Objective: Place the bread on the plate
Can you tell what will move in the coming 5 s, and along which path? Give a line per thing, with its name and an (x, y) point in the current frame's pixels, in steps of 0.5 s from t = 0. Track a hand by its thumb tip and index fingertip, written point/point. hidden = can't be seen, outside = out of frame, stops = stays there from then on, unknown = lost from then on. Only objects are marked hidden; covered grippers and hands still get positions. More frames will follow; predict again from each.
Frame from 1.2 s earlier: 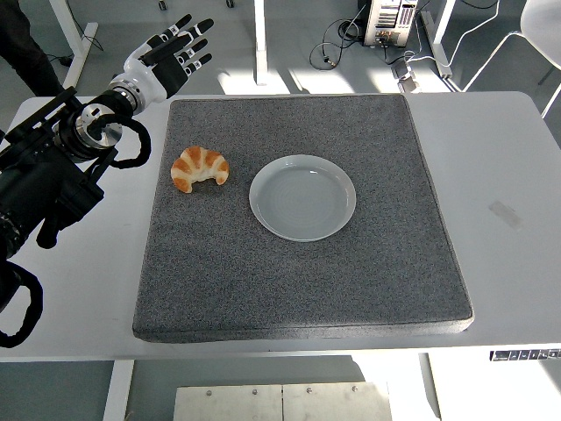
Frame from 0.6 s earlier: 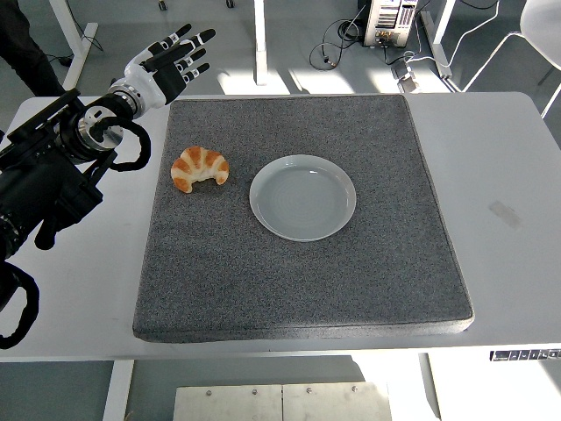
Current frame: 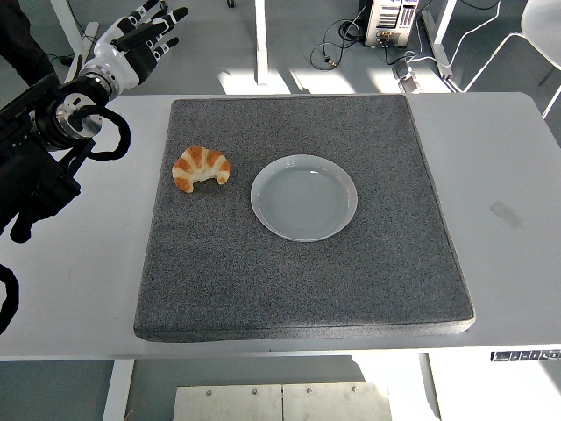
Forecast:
golden croissant: (200, 167) (200, 167) (200, 167) (200, 167) (200, 167) (200, 167) (200, 165) (203, 144) (227, 127) (280, 150) (297, 179)
black and white robot hand: (186, 11)/(158, 0) (213, 24)/(177, 1) (194, 114)/(199, 45) (161, 179)/(189, 118) (178, 181)/(197, 121) (196, 189)/(210, 129) (203, 186)/(215, 140) (205, 155)/(216, 126) (229, 139)/(244, 110) (281, 162)/(299, 134) (297, 190)/(317, 164)

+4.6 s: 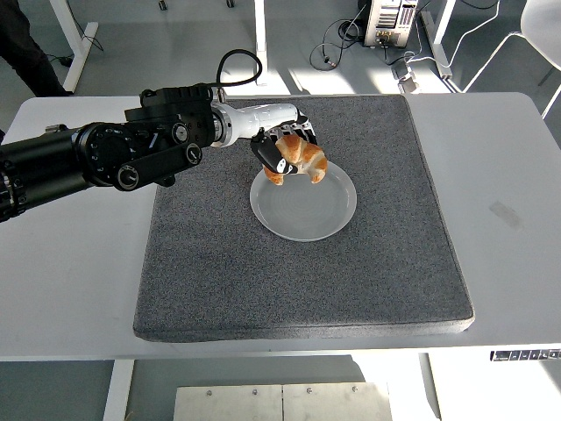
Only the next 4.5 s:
golden croissant: (295, 159) (298, 182) (290, 185) stops
black and white robot hand: (295, 170)/(315, 143) (298, 194)/(317, 168) (290, 196)/(308, 171) (287, 198)/(311, 154) (298, 174)/(329, 110) (305, 113)/(321, 43) (266, 54)/(248, 4) (205, 23)/(176, 7) (183, 26)/(160, 26) (194, 41)/(175, 42)

